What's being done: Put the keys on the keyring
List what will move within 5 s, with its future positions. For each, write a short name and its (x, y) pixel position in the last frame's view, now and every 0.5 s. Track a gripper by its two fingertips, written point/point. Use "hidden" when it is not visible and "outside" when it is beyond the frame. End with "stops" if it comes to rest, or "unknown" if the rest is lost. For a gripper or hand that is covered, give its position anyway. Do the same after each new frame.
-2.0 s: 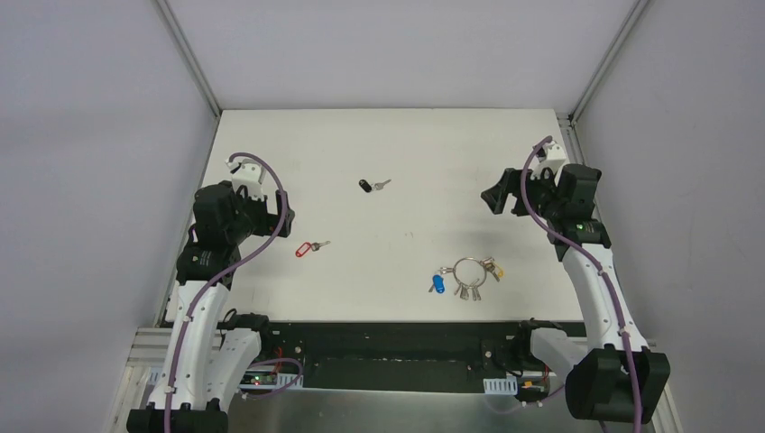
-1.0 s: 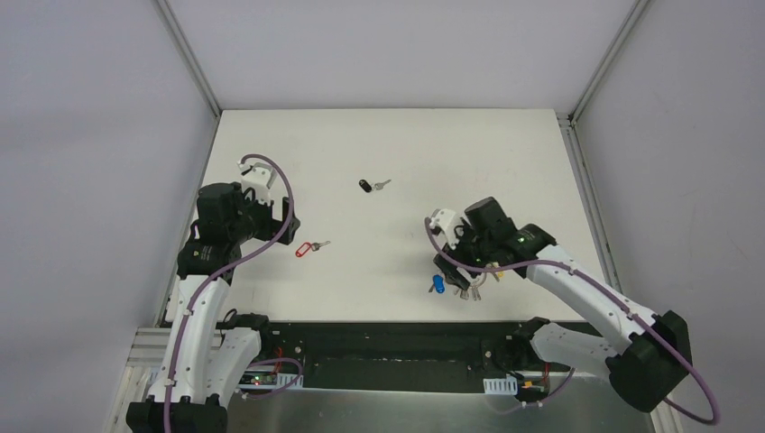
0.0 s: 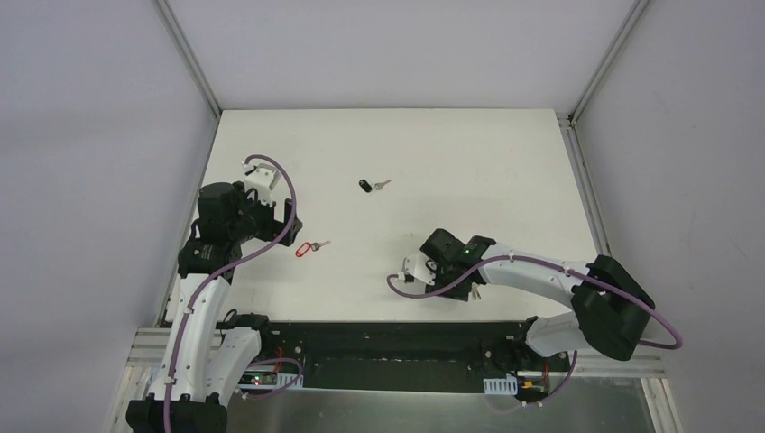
large metal keyring with tagged keys: (467, 276) (477, 294) (469, 280) (401, 228) (395, 213) (402, 205) (407, 205) (397, 201) (410, 206) (405, 208) (402, 210)
robot's left gripper: (267, 208)/(301, 221) (269, 208)/(302, 222) (280, 208)/(311, 223) (338, 189)/(358, 210) (386, 170)/(398, 184) (395, 176)/(403, 185) (404, 183)/(409, 187) (409, 180)/(411, 182) (409, 182)/(410, 182) (407, 187)/(408, 188) (405, 191)/(406, 192)
robot's right gripper: (456, 295)/(457, 283) (453, 287)/(453, 287) (440, 262)/(440, 262) (408, 210)/(408, 210) (393, 179)/(393, 179) (398, 163)/(398, 163) (398, 166)/(398, 166) (400, 168)/(400, 168) (402, 168)/(402, 168) (406, 168)/(408, 168) (401, 176)/(403, 174)

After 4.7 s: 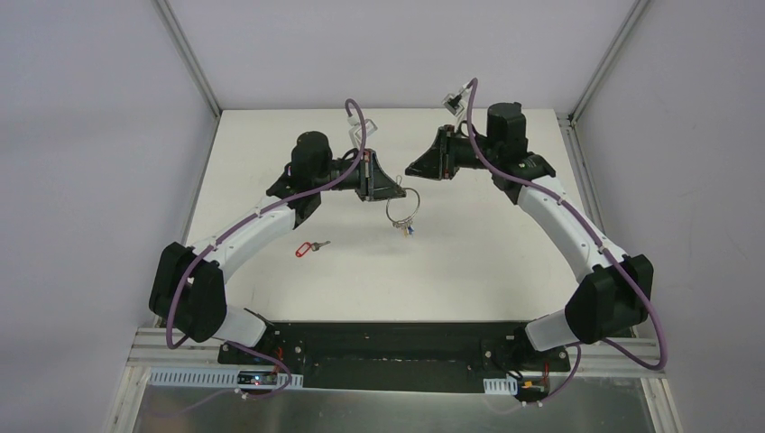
large metal keyring with tagged keys: (403, 209) (402, 211) (402, 212) (402, 213) (402, 214) (402, 214) (402, 214) (402, 214) (399, 215) (395, 218) (395, 225)
robot's left gripper: (406, 190)/(406, 191) (405, 191)/(406, 192) (405, 192)/(406, 193) (404, 193)/(405, 194) (404, 193)/(405, 194) (404, 193)/(405, 194) (404, 193)/(405, 193) (404, 193)/(405, 193) (404, 194)/(405, 194) (398, 191)/(403, 199) (396, 192)/(397, 205)
robot's right gripper: (405, 171)/(408, 169) (399, 179)/(401, 177) (398, 182)/(399, 180) (397, 183)/(397, 183) (398, 183)/(398, 182) (399, 182)/(399, 181) (399, 181)/(400, 181) (399, 181)/(399, 181) (399, 182)/(399, 182) (400, 185)/(400, 185) (400, 195)/(400, 195)

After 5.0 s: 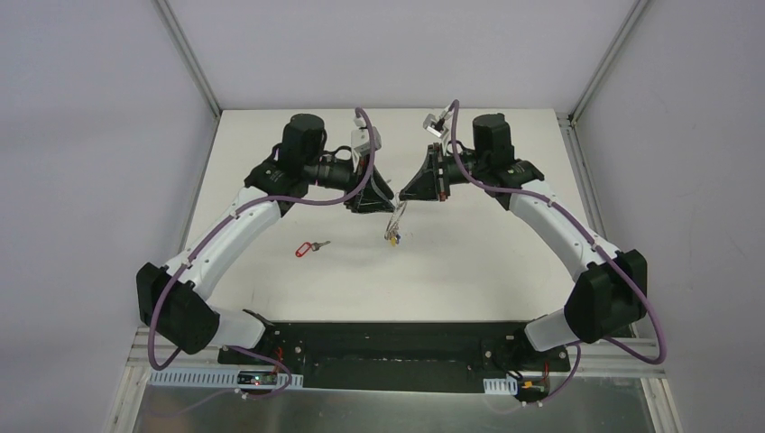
large metal keyring with tagged keys: (394, 225) (400, 232) (398, 230) (397, 229) (396, 228) (396, 227) (397, 227) (397, 226) (395, 229) (392, 232) (367, 238)
robot's left gripper: (396, 193)/(397, 205) (402, 192)/(402, 202) (404, 194)/(404, 199) (404, 195)/(404, 200) (404, 195)/(404, 199) (402, 199)/(402, 205) (404, 196)/(404, 200) (404, 197)/(404, 198) (404, 196)/(404, 197) (396, 200)/(396, 201) (370, 207)/(370, 208)
robot's right gripper: (400, 196)/(400, 196) (401, 200)/(401, 200) (401, 200)/(401, 200) (401, 200)/(401, 200) (401, 199)/(401, 199) (403, 198)/(403, 198) (403, 198)/(403, 198) (403, 198)/(403, 198) (403, 196)/(403, 196) (408, 191)/(411, 183) (404, 185)/(412, 176)

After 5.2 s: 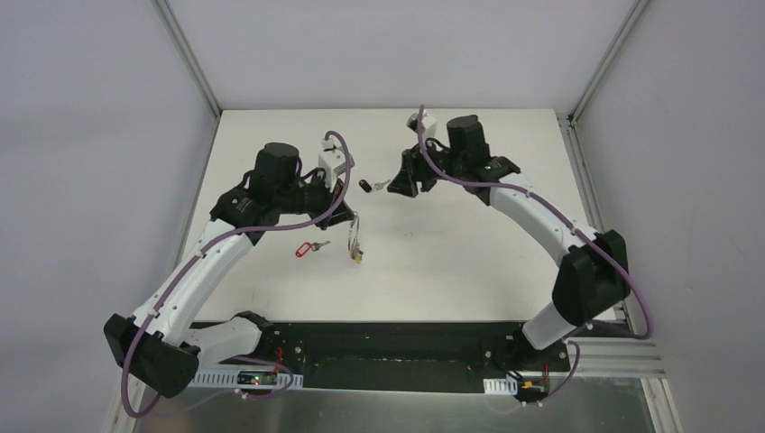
large metal keyring with tagged keys: (355, 239) (328, 263) (328, 272) (327, 277) (328, 273) (328, 273) (329, 269) (329, 270) (334, 266) stops
key with black tag: (374, 185) hidden hidden (369, 184) (367, 184) (368, 183) (366, 184) (381, 198) (407, 225) (413, 232) (412, 232)
robot's left gripper: (355, 212)/(356, 213) (328, 239)/(328, 240) (326, 253)/(326, 254) (328, 252)/(328, 253) (329, 250)/(329, 252) (329, 250)/(329, 251) (329, 249)/(330, 250) (330, 247)/(331, 248) (334, 237)/(335, 238) stops
robot's right gripper: (389, 187)/(400, 178) (351, 202)/(361, 191) (352, 198)/(363, 188) (375, 188)/(386, 180) (382, 189)/(384, 187) (379, 190)/(387, 183) (368, 187)/(376, 179) (376, 193)/(376, 192) (415, 226)/(415, 226) (416, 231)/(422, 224) (416, 234)/(423, 226)

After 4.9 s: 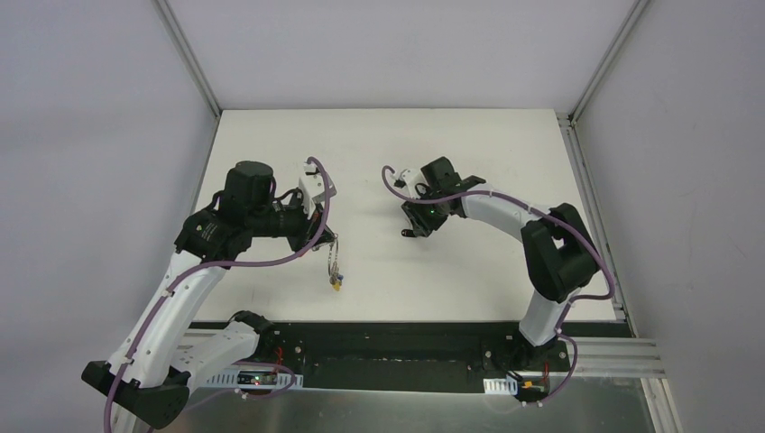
large metal keyring with tagged keys: (335, 264) (335, 256) (336, 257) (338, 265) (344, 251) (353, 236) (363, 236) (373, 237) (381, 242) stops
key with black tag: (412, 232) (411, 232) (419, 241) (427, 251) (418, 247) (404, 232) (398, 229) (391, 226) (391, 226) (402, 228) (404, 228)
robot's left gripper: (336, 234)/(336, 235) (336, 234)/(337, 235) (336, 234)/(337, 235) (338, 235)/(338, 236) (347, 225)/(347, 226) (353, 209)/(354, 210) (368, 200)/(369, 201) (376, 201)/(376, 202) (383, 214)/(383, 215) (381, 212)/(382, 213) (390, 216)/(391, 217)
robot's right gripper: (416, 233)/(423, 226) (417, 237)/(421, 232) (427, 246)/(427, 246) (433, 252)/(433, 252) (422, 243)/(422, 243) (405, 220)/(405, 220) (397, 205)/(397, 205) (388, 219)/(388, 219) (394, 222)/(394, 222) (404, 220)/(404, 220) (407, 221)/(407, 221)

